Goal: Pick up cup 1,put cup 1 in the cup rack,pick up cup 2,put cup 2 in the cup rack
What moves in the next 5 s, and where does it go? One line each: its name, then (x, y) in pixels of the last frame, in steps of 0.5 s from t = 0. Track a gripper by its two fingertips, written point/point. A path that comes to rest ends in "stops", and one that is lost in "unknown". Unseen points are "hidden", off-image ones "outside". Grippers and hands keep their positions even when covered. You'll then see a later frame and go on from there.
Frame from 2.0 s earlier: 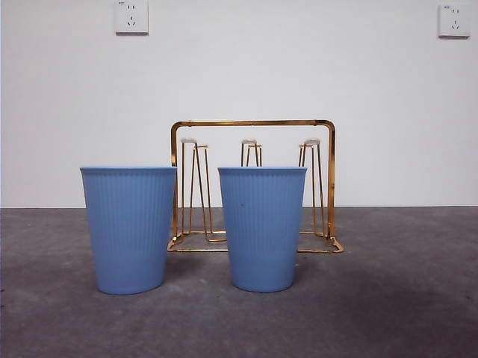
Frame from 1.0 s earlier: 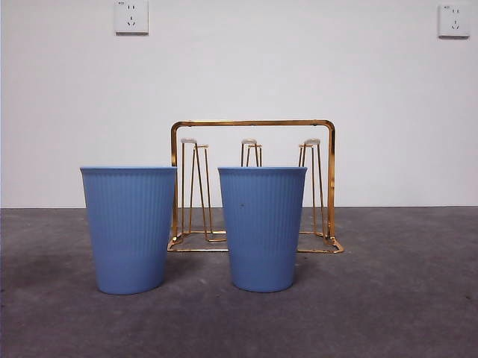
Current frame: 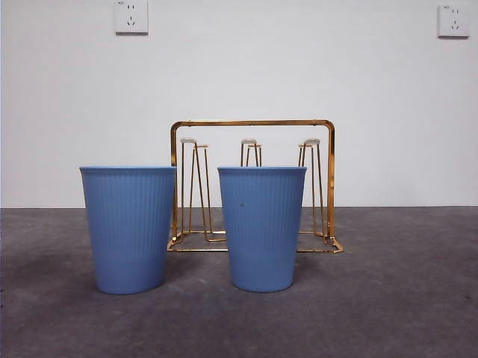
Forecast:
blue ribbed cup: (262, 226) (262, 226) (263, 223) (275, 146) hidden hidden hidden hidden hidden hidden hidden
right gripper: outside (270, 89)/(340, 127) (269, 195)/(317, 214) (304, 139)/(318, 143) outside outside outside outside outside outside outside

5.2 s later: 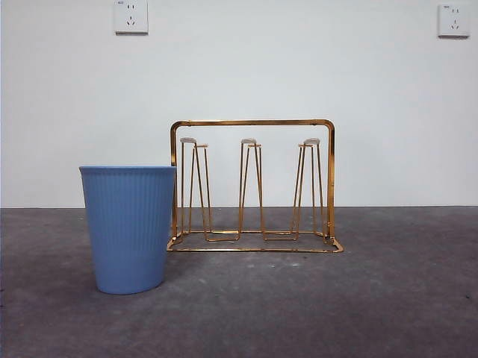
blue ribbed cup: hidden hidden hidden hidden (312, 7) (313, 23) (318, 57) (311, 80) (315, 117) (320, 157) (323, 178)
left gripper: outside outside outside outside outside outside (288, 47)/(343, 37) (281, 63)/(333, 53) (285, 99)/(336, 91) (290, 139)/(342, 132) (292, 159)/(344, 152)

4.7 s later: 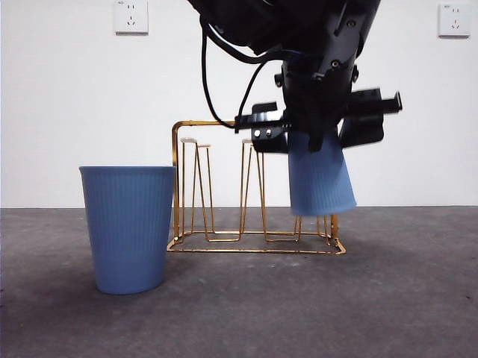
blue ribbed cup: (320, 172) (326, 181) (323, 183) stops
blue ribbed cup: (128, 227) (128, 227) (128, 227) (128, 227) (128, 227) (128, 227) (128, 227) (128, 227) (128, 227) (133, 122) hidden
left gripper: (289, 153)/(341, 148) (294, 162)/(346, 155) (293, 171)/(368, 159) (300, 146)/(378, 137) (300, 108)/(381, 97) outside outside outside outside outside outside
right gripper: outside outside outside outside outside outside outside (169, 60)/(214, 97) (137, 184)/(184, 204) (165, 107)/(181, 115) outside

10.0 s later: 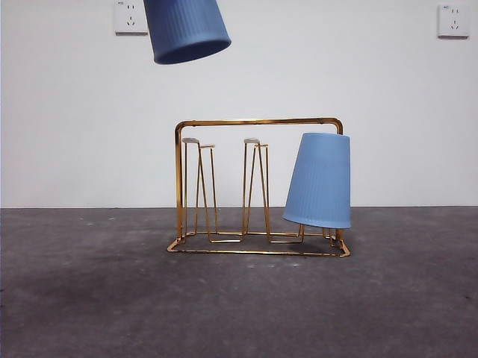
blue ribbed cup: (185, 22) (171, 40) (180, 73) (189, 105) (192, 141) (188, 171) (186, 179) stops
left gripper: outside (136, 19)/(197, 8) (149, 57)/(206, 49) (160, 92)/(215, 86) (166, 127)/(220, 125) (163, 153)/(217, 154) (161, 160)/(215, 163) (156, 179)/(220, 181) (151, 202)/(217, 203) (134, 182)/(205, 179) (128, 87)/(202, 39)

